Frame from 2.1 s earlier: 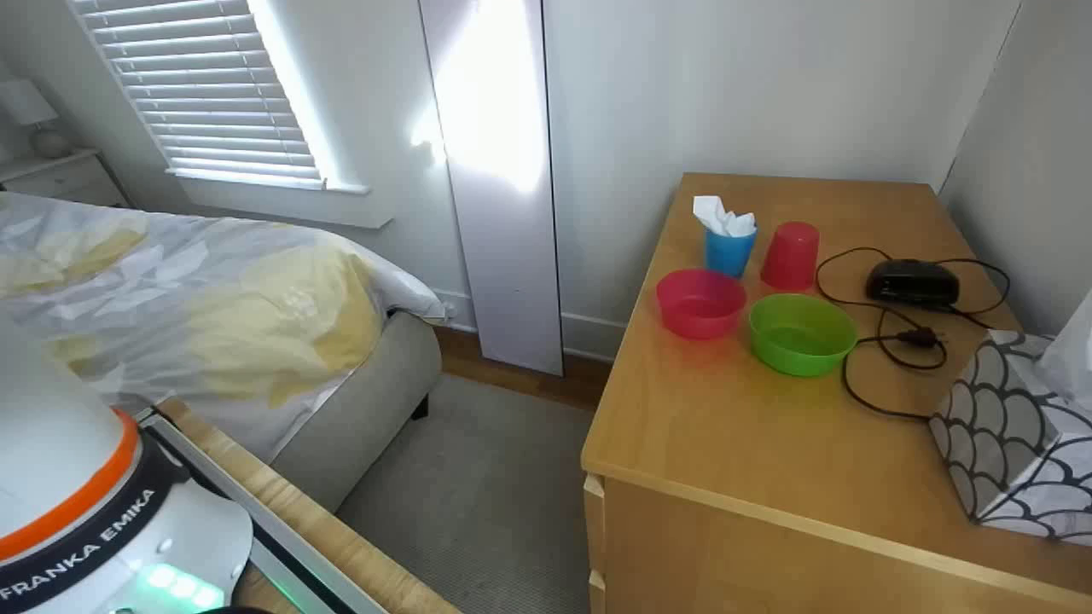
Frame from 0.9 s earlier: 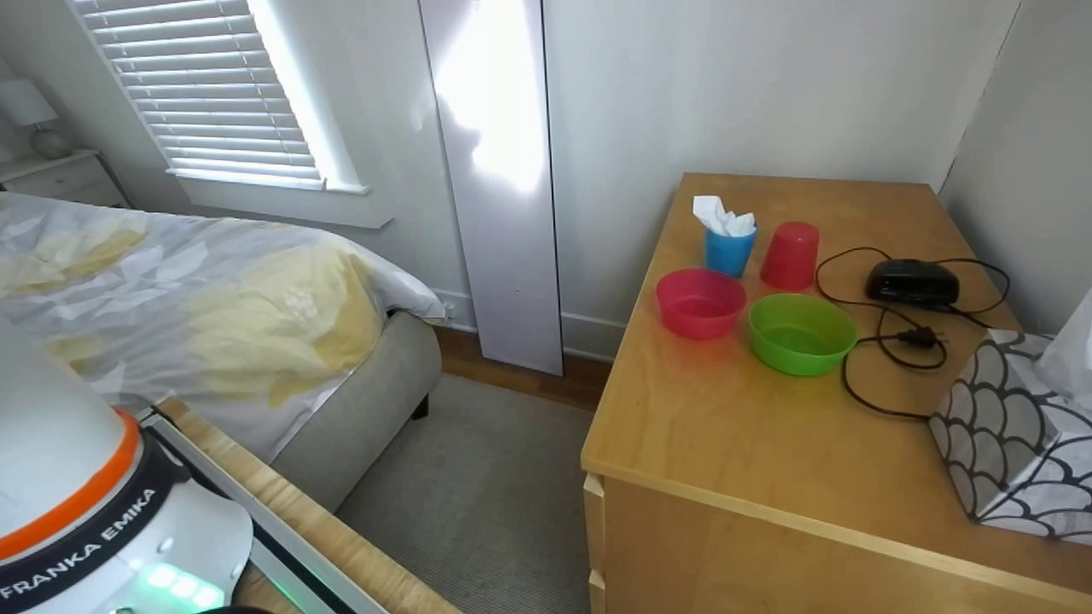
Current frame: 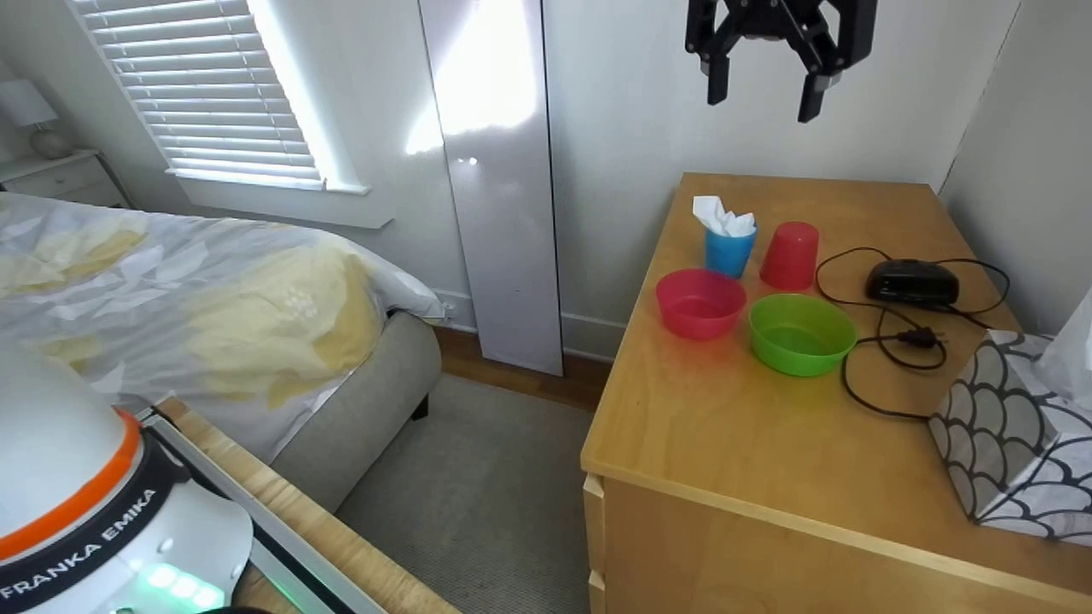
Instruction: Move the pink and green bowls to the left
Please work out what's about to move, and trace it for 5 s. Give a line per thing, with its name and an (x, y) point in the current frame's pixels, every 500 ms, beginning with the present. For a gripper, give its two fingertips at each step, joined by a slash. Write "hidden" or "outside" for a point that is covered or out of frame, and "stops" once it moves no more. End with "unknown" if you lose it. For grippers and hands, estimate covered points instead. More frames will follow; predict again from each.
pink bowl: (700, 304) (700, 304) (700, 304) (700, 304) (700, 304) (707, 301) (717, 299) (724, 294) (707, 251) (691, 208) (685, 168)
green bowl: (802, 334) (802, 334) (802, 334) (802, 334) (802, 334) (806, 331) (811, 327) (815, 320) (807, 252) (800, 185) (798, 130)
gripper: (807, 119)/(721, 105) (818, 133)/(733, 119) (819, 194)/(736, 179) (817, 267)/(739, 252) (809, 289)/(736, 274) (788, 313)/(721, 294) (776, 323)/(743, 313) (772, 310)/(766, 308) (765, 302)/(760, 301) (729, 253)/(724, 253) (734, 138)/(728, 141)

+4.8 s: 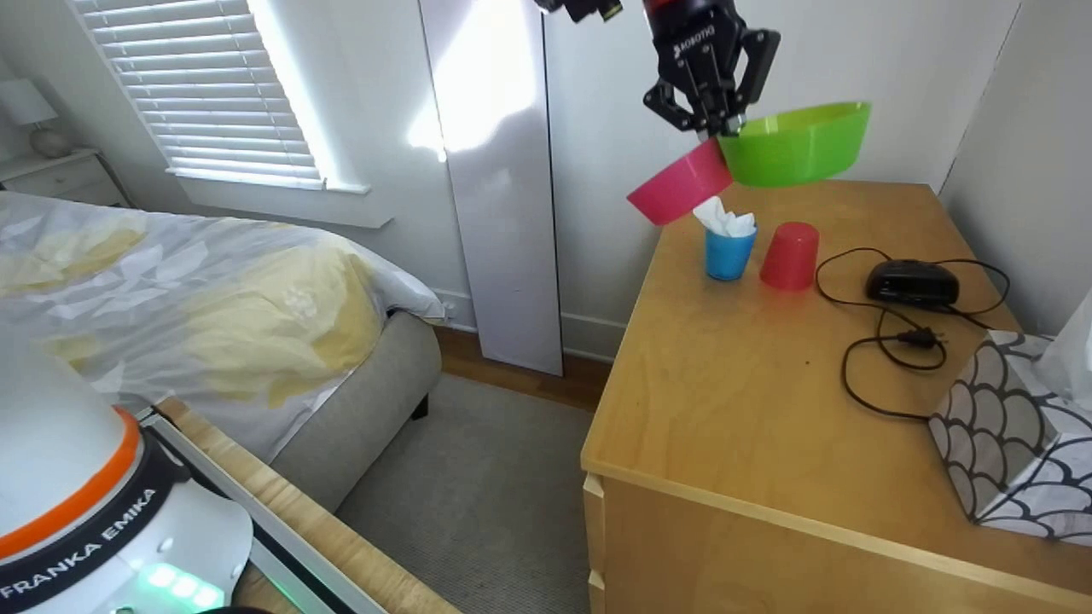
pink bowl: (681, 182) (692, 146) (703, 110) (717, 97) (725, 124) (720, 135) (723, 146) (728, 181) (725, 206) (725, 226) (724, 245)
green bowl: (795, 145) (802, 107) (808, 68) (815, 58) (813, 97) (804, 115) (805, 128) (807, 171) (800, 206) (801, 232) (803, 258)
blue cup with tissue: (729, 251) (729, 251) (729, 251) (729, 251) (729, 251) (729, 251) (729, 251) (729, 251) (729, 254) (726, 267) (722, 280)
red cup: (790, 256) (790, 256) (790, 256) (790, 256) (790, 256) (790, 256) (790, 256) (790, 256) (790, 256) (782, 275) (774, 294)
gripper: (738, 159)/(731, 162) (736, 155)/(730, 158) (755, 80)/(749, 84) (767, 76)/(762, 79) (774, 111)/(769, 112) (766, 123)/(761, 124) (767, 134)/(762, 135) (772, 179)/(768, 179) (765, 209)/(761, 209) (765, 230)/(761, 230) (773, 251)/(768, 250)

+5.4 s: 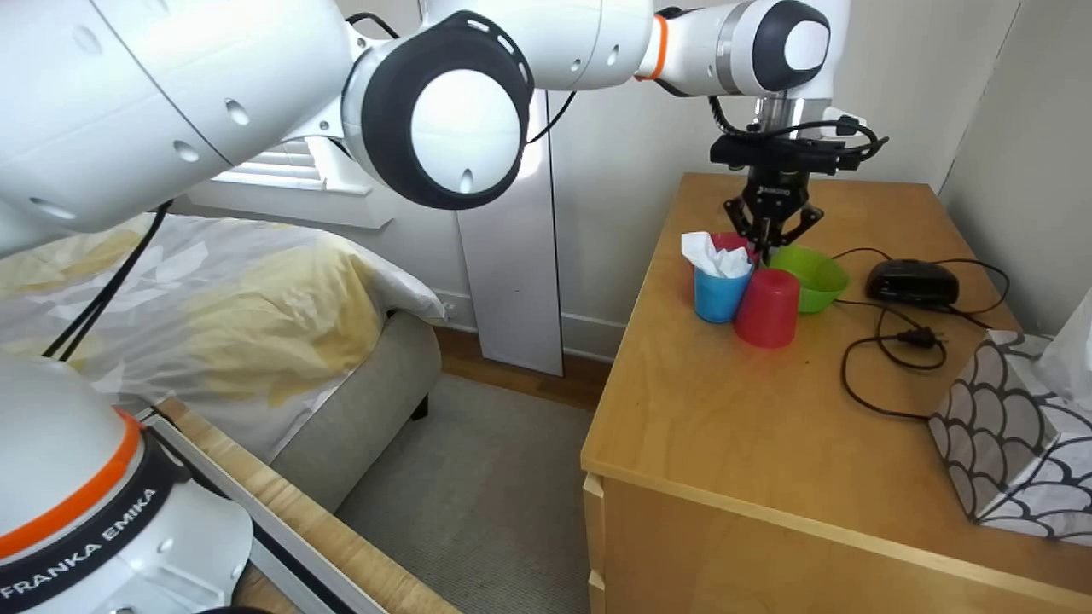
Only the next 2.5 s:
pink bowl: (723, 261) (726, 259) (730, 257) (727, 254) (707, 244) (700, 241)
green bowl: (804, 278) (808, 273) (812, 268) (809, 264) (781, 264) (775, 266)
blue cup with tissue: (720, 290) (715, 298) (710, 306) stops
red cup: (768, 309) (763, 318) (758, 327) stops
gripper: (765, 269)/(761, 268) (754, 284)/(750, 283) (773, 269)/(768, 268) (775, 258)/(770, 258) (742, 253)/(737, 252) (743, 260)/(726, 255)

